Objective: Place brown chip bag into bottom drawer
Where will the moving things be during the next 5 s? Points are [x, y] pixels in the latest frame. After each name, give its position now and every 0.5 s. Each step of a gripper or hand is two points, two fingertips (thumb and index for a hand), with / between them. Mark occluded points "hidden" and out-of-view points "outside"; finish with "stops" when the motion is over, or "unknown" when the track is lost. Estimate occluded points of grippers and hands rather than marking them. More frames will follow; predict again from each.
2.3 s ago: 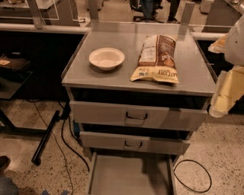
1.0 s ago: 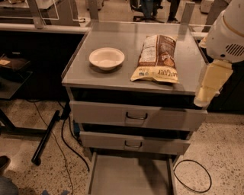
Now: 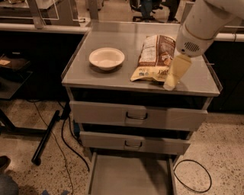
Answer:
robot gripper: [168, 88]/[175, 42] [161, 86]/[168, 42] [155, 83]/[162, 42] [148, 80]/[156, 41] [147, 79]/[155, 42] [148, 78]/[156, 44] [149, 78]/[157, 45] [147, 82]/[155, 50] [148, 82]/[154, 56] [148, 79]/[153, 62] [151, 76]/[154, 66]
human hand: outside outside [1, 98]/[0, 104] [10, 104]/[8, 111] [14, 104]/[12, 112] [16, 101]/[15, 110] [19, 106]/[17, 115] [8, 111]/[10, 117] outside outside outside

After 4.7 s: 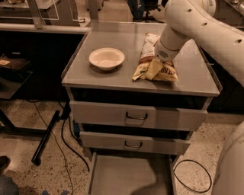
brown chip bag: [157, 58] [159, 58] [162, 58] [170, 63] [178, 68] [181, 72] [184, 77] [188, 95] [185, 111] [180, 126] [172, 144]
robot gripper: [149, 78]/[152, 64] [152, 76]/[154, 66] [155, 73]/[157, 68] [165, 74]/[166, 70] [173, 79]/[174, 75] [177, 83]/[177, 79] [180, 88]/[181, 83] [183, 107]/[184, 102] [181, 123]/[181, 118] [177, 138]/[177, 134] [170, 156]/[170, 151]

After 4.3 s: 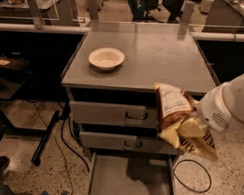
brown chip bag: [183, 120] [174, 138] [166, 156] [158, 171] [149, 180] [145, 186] [147, 187] [149, 189] [147, 190] [145, 190] [142, 189]
robot gripper: [179, 133]/[180, 128] [172, 150]/[173, 145] [165, 168]/[166, 163] [158, 182]/[158, 178] [149, 190]/[149, 187] [143, 193]/[143, 193] [146, 193]/[146, 193] [147, 193]/[146, 193] [145, 193]/[145, 193] [144, 193]/[144, 193] [141, 193]/[141, 190]

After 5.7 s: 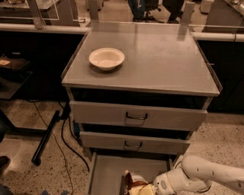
brown chip bag: [139, 189] [136, 181] [134, 178] [131, 179] [125, 181] [121, 183] [119, 181] [116, 178] [114, 176] [111, 175] [111, 176]
robot gripper: [139, 193]/[138, 190] [135, 186]/[134, 183] [133, 182]/[132, 179] [130, 181]/[129, 178] [125, 183]/[124, 180] [122, 184]/[120, 181] [120, 183]/[119, 180] [118, 181]/[117, 178] [115, 179]/[114, 176] [113, 178]/[112, 175] [112, 178]/[112, 175]

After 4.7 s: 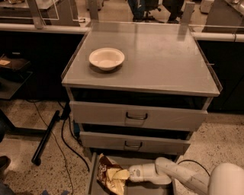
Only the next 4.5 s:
brown chip bag: [111, 174] [111, 176] [114, 177] [117, 178] [119, 178] [122, 179] [125, 179] [128, 179] stops
robot gripper: [112, 177]/[112, 174] [112, 178]/[112, 175] [115, 178]/[114, 176] [118, 179]/[117, 176] [121, 180]/[120, 177] [125, 182]/[124, 179] [130, 183]/[128, 180] [132, 184]/[132, 181] [132, 184]/[132, 181] [131, 182]/[134, 183]
human hand: outside outside outside [6, 118]/[10, 124] [12, 123]/[16, 128] [20, 127]/[23, 132] [19, 125]/[20, 133] [17, 123]/[16, 133] outside [3, 128]/[2, 140]

